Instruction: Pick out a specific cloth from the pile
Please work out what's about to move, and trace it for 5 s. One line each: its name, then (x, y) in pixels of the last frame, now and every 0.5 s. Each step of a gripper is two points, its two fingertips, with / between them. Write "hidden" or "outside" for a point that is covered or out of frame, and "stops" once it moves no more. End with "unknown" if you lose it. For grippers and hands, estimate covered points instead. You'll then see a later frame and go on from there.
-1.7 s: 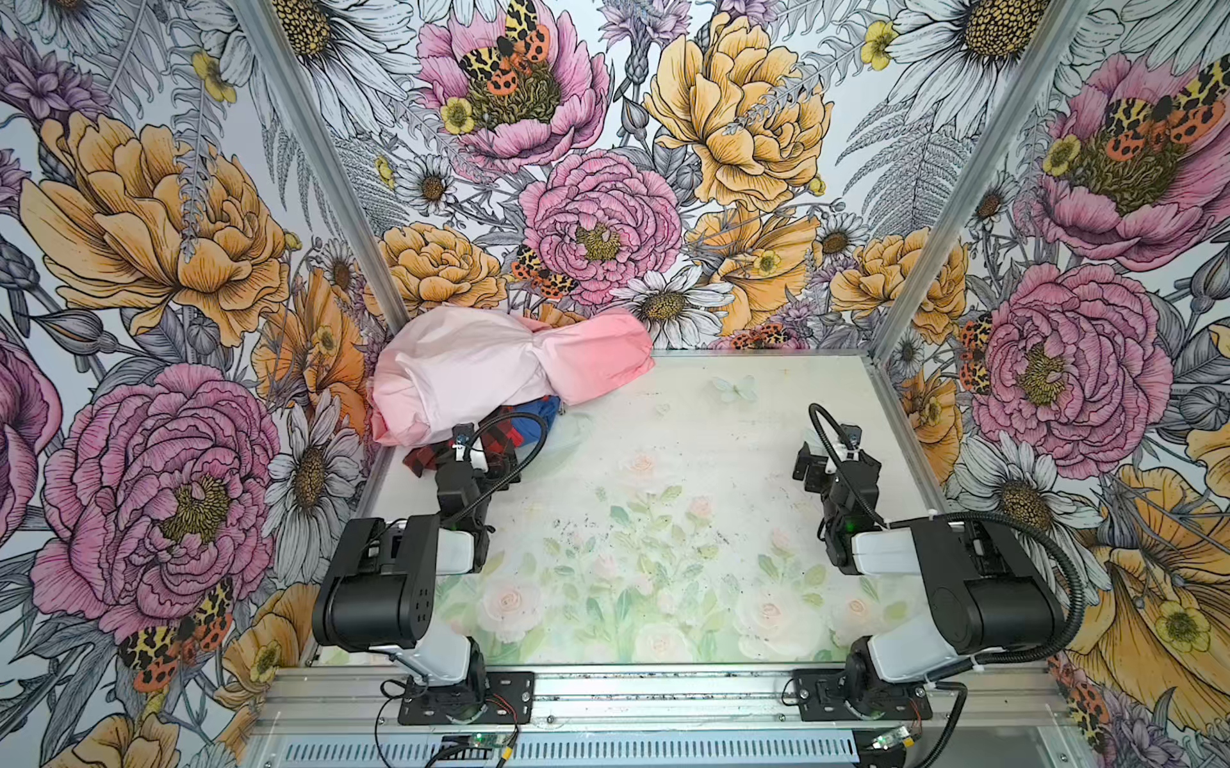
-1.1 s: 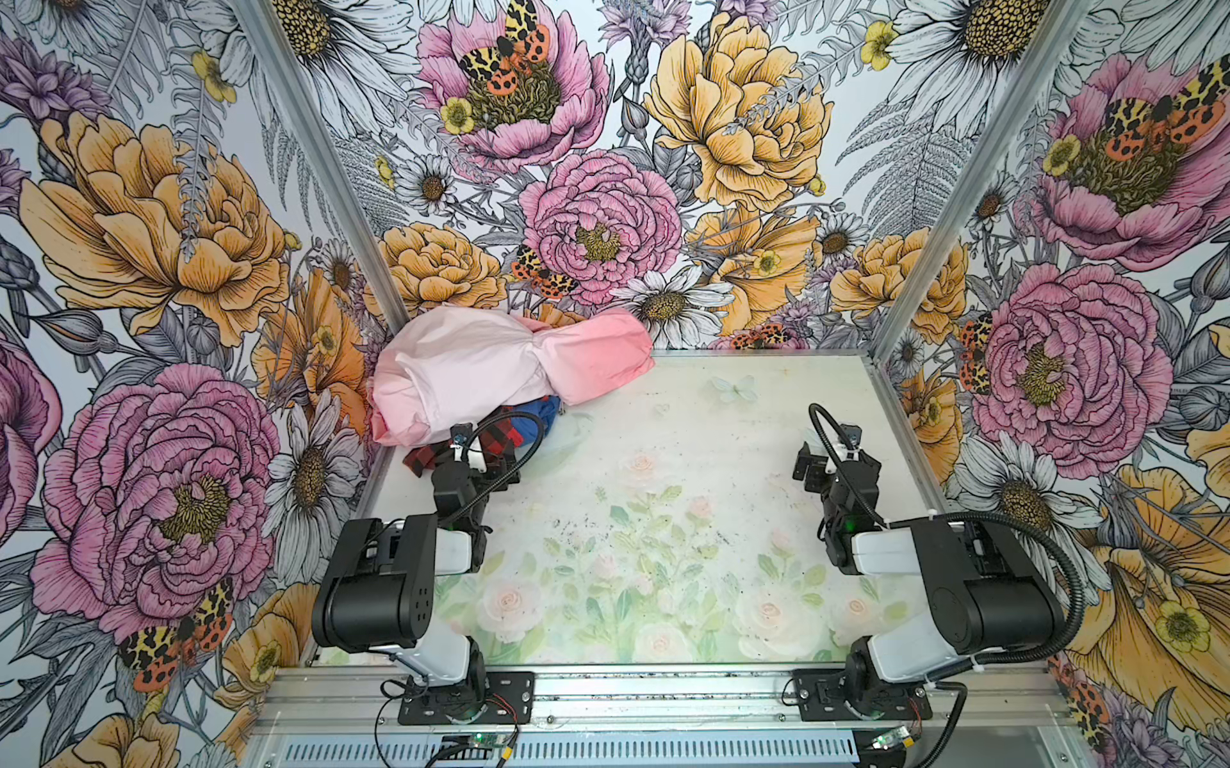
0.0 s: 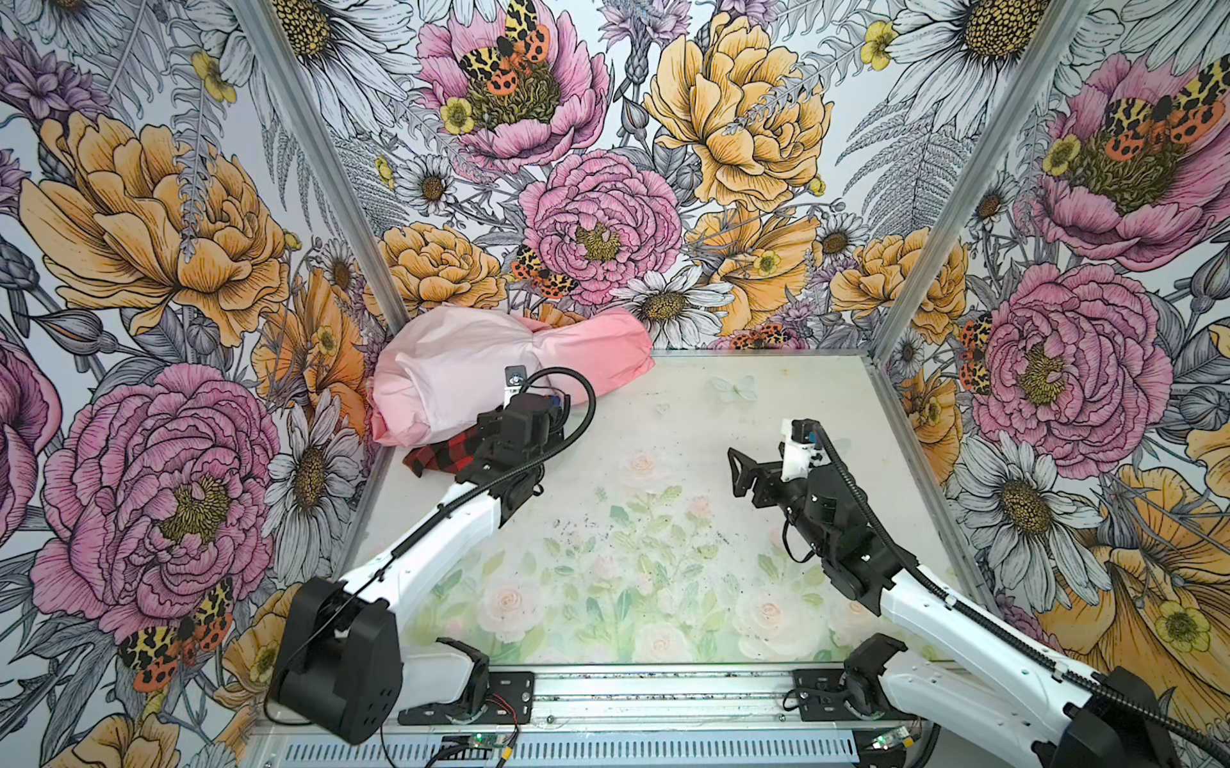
blue cloth: (527, 419) hidden hidden hidden hidden (647, 366) (729, 470) (715, 548) (719, 549) (745, 502) (809, 419)
red and black plaid cloth: (471, 445) (471, 442) (471, 440) (471, 440) (476, 416) (501, 419) (514, 455) stops
robot's left gripper: (494, 413)/(545, 409) (524, 418)/(555, 421) (521, 423)/(544, 427) (523, 420)/(537, 423) (517, 369)/(519, 369) (625, 80)/(629, 82) (763, 375)/(766, 376) (646, 380)/(699, 403) (578, 473)/(627, 492) (585, 463)/(634, 483) (604, 449)/(650, 470)
robot's right gripper: (731, 449)/(779, 445) (664, 501)/(707, 484) (646, 504)/(690, 485) (652, 498)/(698, 479) (654, 500)/(700, 482) (689, 498)/(736, 486) (766, 516)/(809, 514) (723, 505)/(777, 501) (725, 503)/(763, 500) (784, 438)/(788, 438) (947, 168)/(952, 169)

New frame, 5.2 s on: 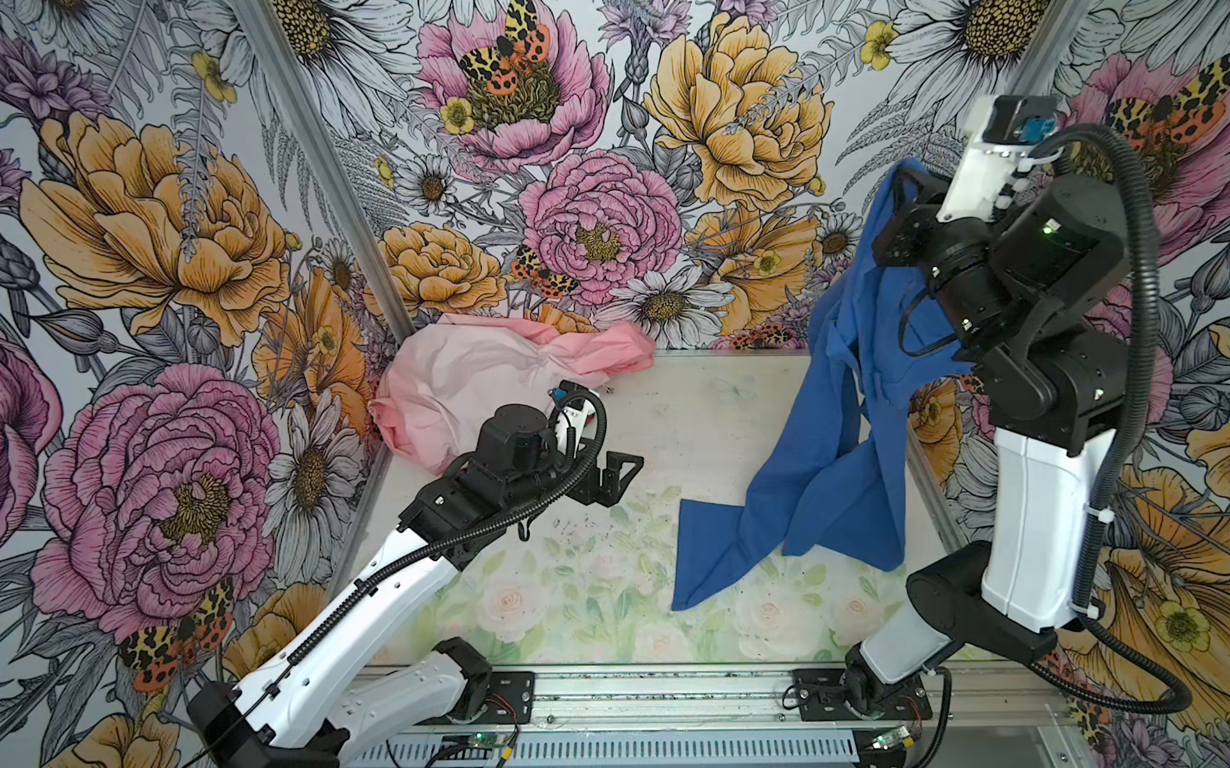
blue cloth: (834, 422) (748, 474) (736, 540) (734, 540) (735, 537) (735, 533) (753, 490) (810, 303) (897, 257) (910, 275) (794, 342)
robot's left gripper: (595, 444)/(641, 463) (566, 434)/(613, 447) (568, 437)/(614, 450) (594, 480)/(632, 501) (597, 510)/(633, 536) (591, 501)/(627, 528) (583, 488)/(621, 515) (590, 466)/(627, 495) (598, 459)/(636, 485) stops
robot's right gripper: (897, 171)/(902, 171) (678, 360)/(681, 359) (795, 470)/(806, 472) (740, 466)/(800, 453) (699, 526)/(743, 496) (680, 530)/(718, 511) (721, 477)/(727, 477) (872, 190)/(880, 192) (1019, 175)/(1027, 180) (952, 170)/(959, 174) (793, 274)/(798, 277)

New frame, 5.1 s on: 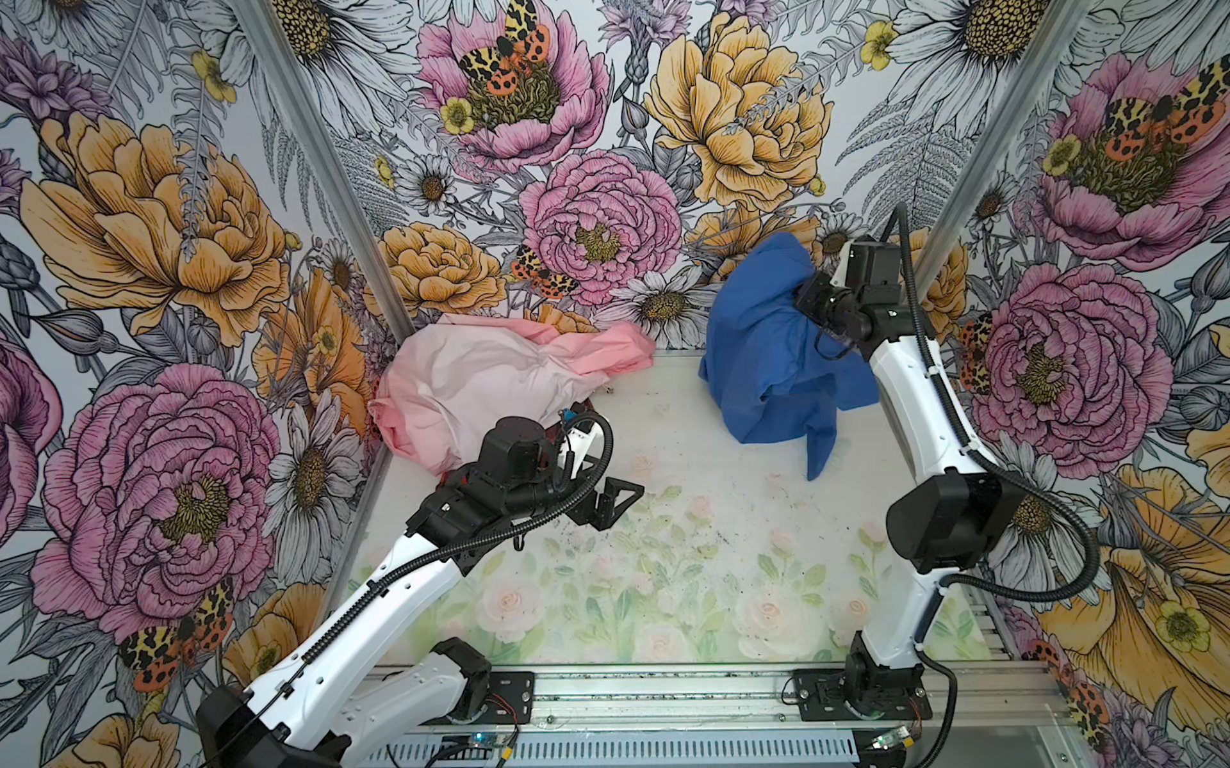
blue cloth: (778, 351) (819, 397) (795, 405) (784, 417) (781, 417) (780, 417) (776, 415) (778, 415) (781, 413) (794, 401) (778, 412)
robot's right gripper: (800, 288)/(805, 292) (874, 358)/(881, 362) (820, 341)/(827, 343) (782, 376)/(794, 380) (874, 380)/(910, 406) (834, 436)/(863, 464) (838, 416)/(864, 439) (832, 428)/(859, 445) (848, 425)/(852, 427) (872, 348)/(876, 349) (787, 373)/(791, 373)

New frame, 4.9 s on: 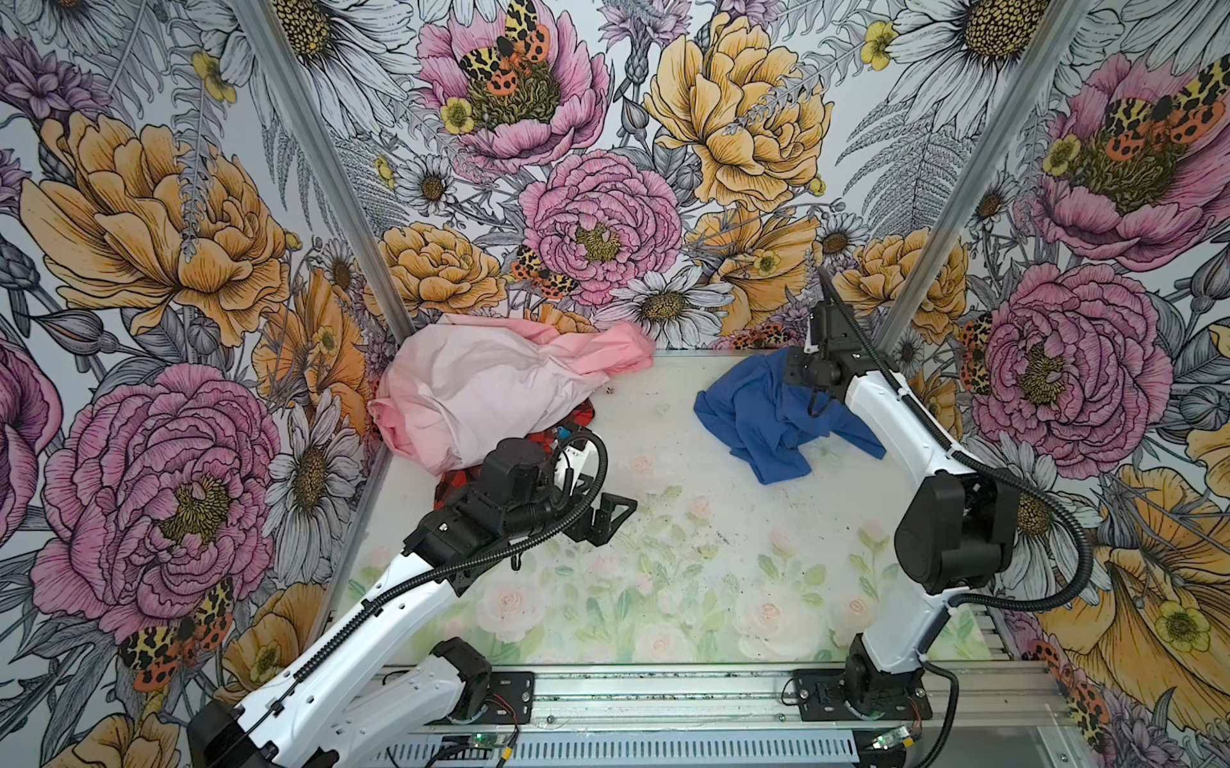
blue cloth: (780, 411) (761, 416) (811, 413) (833, 415) (843, 418) (849, 421) (837, 419) (788, 392) stops
robot's right gripper: (797, 366)/(801, 367) (731, 418)/(734, 419) (803, 403)/(805, 405) (814, 390)/(828, 405) (815, 381)/(860, 391) (793, 419)/(837, 412) (816, 414)/(828, 413) (777, 386)/(783, 387) (766, 373)/(771, 376) (815, 383)/(819, 387) (801, 390)/(837, 410)

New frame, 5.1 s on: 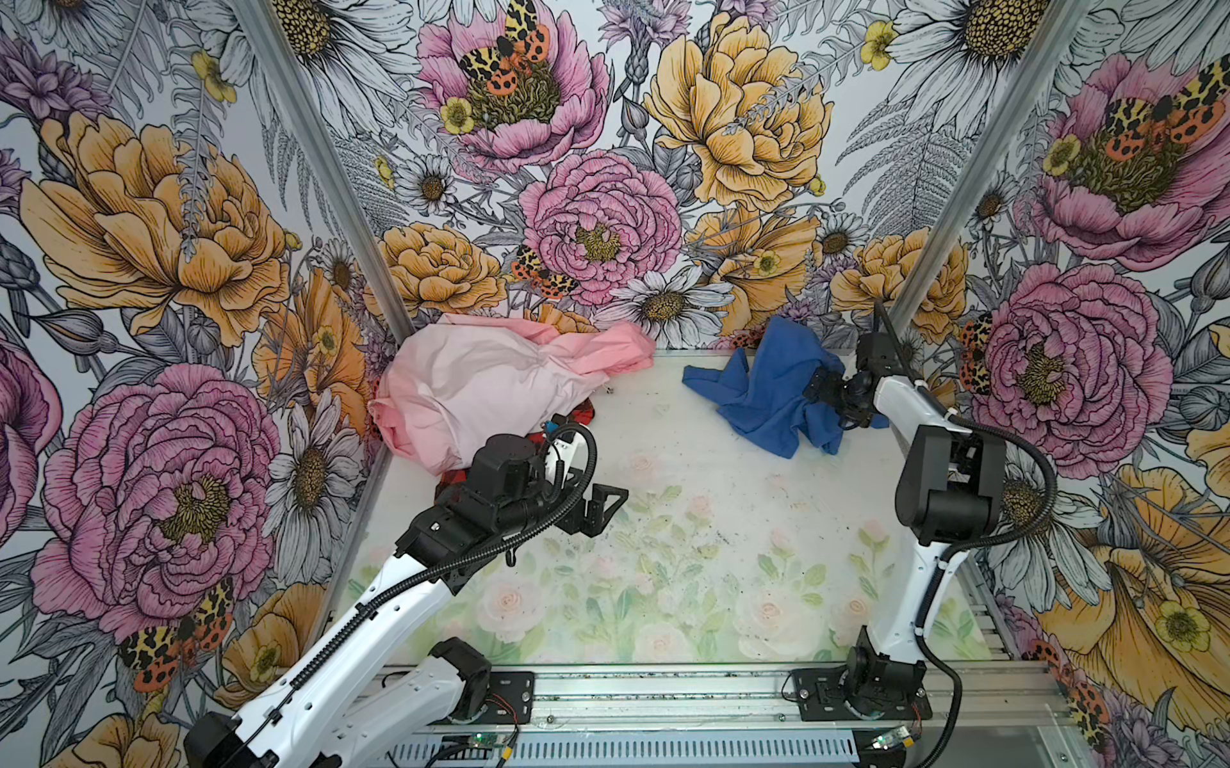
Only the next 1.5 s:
robot's left gripper: (583, 475)/(626, 495) (488, 438)/(542, 433) (444, 481)/(492, 467) (449, 451)/(498, 440)
robot's right gripper: (805, 390)/(843, 410) (825, 439)/(871, 459) (825, 467)/(873, 481) (813, 448)/(861, 457)

